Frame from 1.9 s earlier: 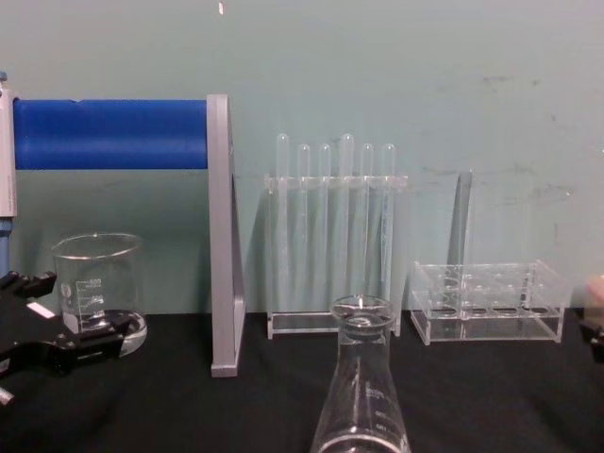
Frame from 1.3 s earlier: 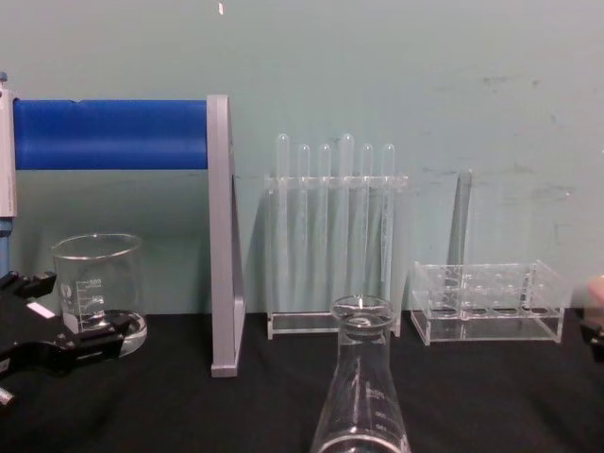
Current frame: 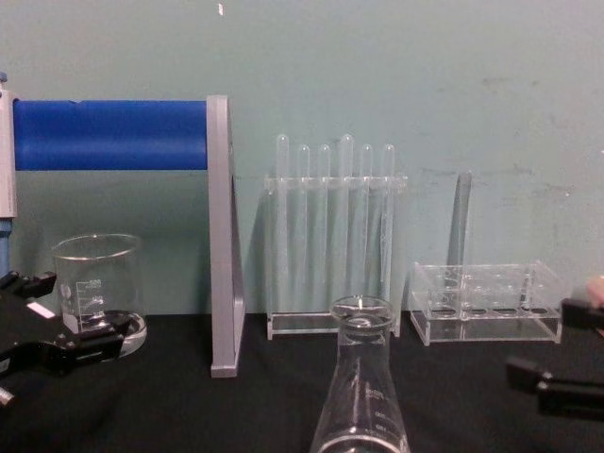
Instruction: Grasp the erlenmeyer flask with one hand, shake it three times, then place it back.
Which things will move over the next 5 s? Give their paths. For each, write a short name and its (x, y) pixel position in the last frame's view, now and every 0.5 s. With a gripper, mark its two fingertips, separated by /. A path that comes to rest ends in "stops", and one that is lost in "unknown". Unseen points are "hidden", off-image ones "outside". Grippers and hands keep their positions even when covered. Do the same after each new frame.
glass erlenmeyer flask: (361, 408) (361, 408) (361, 408) (362, 408) (362, 408) (362, 408) (362, 408) (362, 408) (362, 408) (362, 408) (374, 372)
robot's right gripper: (514, 365)/(567, 308) (443, 381)/(488, 321) (380, 371)/(422, 316) (351, 363)/(393, 311) (330, 364)/(372, 313) (329, 365)/(371, 314) (330, 365)/(373, 314) (333, 358)/(366, 319) (341, 349)/(360, 326) (341, 349)/(360, 326) (337, 332)/(356, 310)

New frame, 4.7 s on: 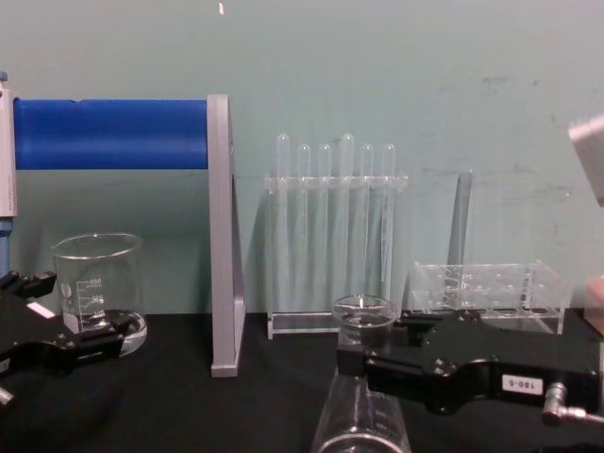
glass erlenmeyer flask: (362, 408) (381, 348) (400, 288) (439, 256) (476, 247) (442, 251) (339, 270) (330, 279) (454, 270) (578, 260) (359, 268)
robot's right gripper: (341, 349)/(361, 326) (334, 311)/(353, 291) (377, 216)/(401, 200) (436, 177)/(465, 163) (474, 177)/(505, 164) (461, 180)/(494, 169) (305, 202)/(337, 188) (300, 200)/(334, 185) (507, 187)/(546, 179) (571, 191)/outside (352, 197)/(386, 186)

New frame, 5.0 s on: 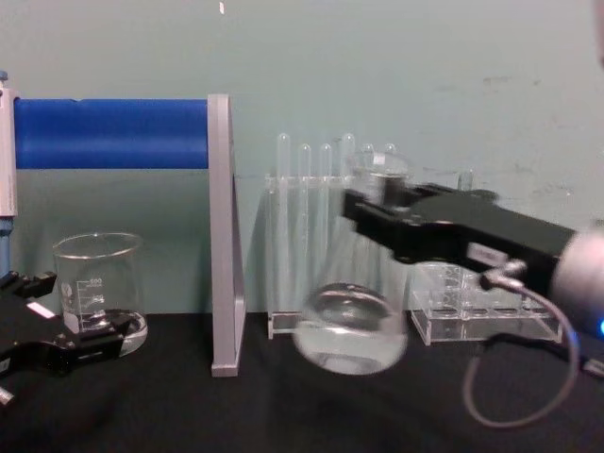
glass erlenmeyer flask: (359, 268) (390, 254) (480, 245) (552, 245) (493, 247) (472, 249) (451, 250) (443, 261) (425, 272) (364, 285) (331, 306)
robot's right gripper: (352, 197)/(386, 186) (299, 195)/(331, 183) (493, 173)/(530, 166) (587, 176)/outside (411, 185)/(444, 176) (300, 194)/(333, 184) (441, 182)/(475, 174) (557, 184)/(594, 177) (393, 201)/(424, 192) (307, 218)/(338, 206) (320, 224)/(349, 212)

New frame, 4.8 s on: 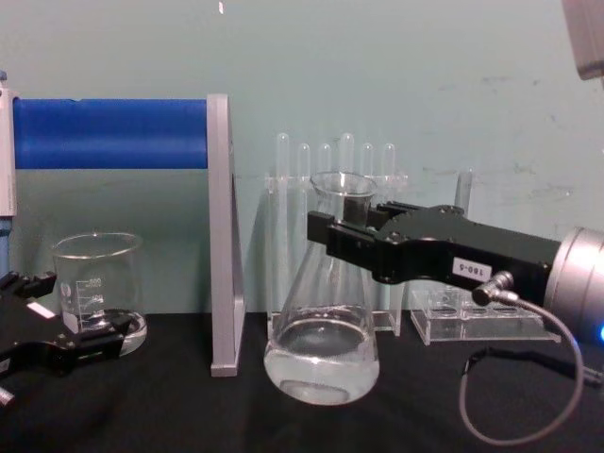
glass erlenmeyer flask: (327, 293) (336, 325) (344, 356) (353, 387) (353, 394) (352, 402) (353, 405) (355, 409) stops
robot's right gripper: (314, 219)/(345, 207) (323, 241)/(351, 228) (326, 282)/(351, 265) (336, 323)/(359, 303) (335, 338)/(356, 317) (333, 342)/(355, 322) (334, 345)/(356, 324) (336, 348)/(358, 328) stops

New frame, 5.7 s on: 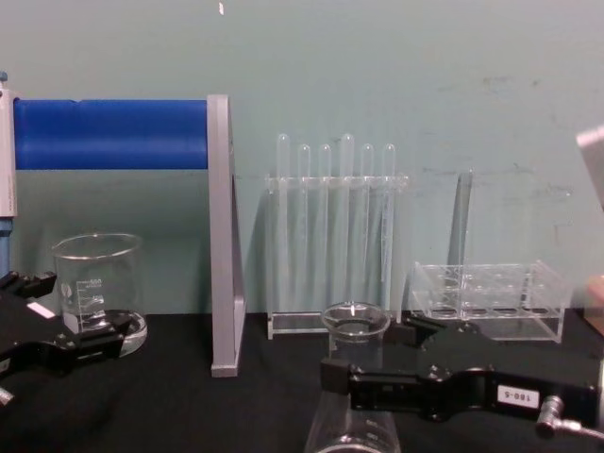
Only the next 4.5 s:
robot's right gripper: (324, 367)/(371, 323) (324, 366)/(371, 322) (323, 366)/(371, 322) (333, 375)/(379, 330) (424, 367)/(471, 328) (529, 287)/(592, 264) (537, 276)/outside (518, 330)/(588, 311) (516, 340)/(586, 322) (516, 340)/(585, 322)

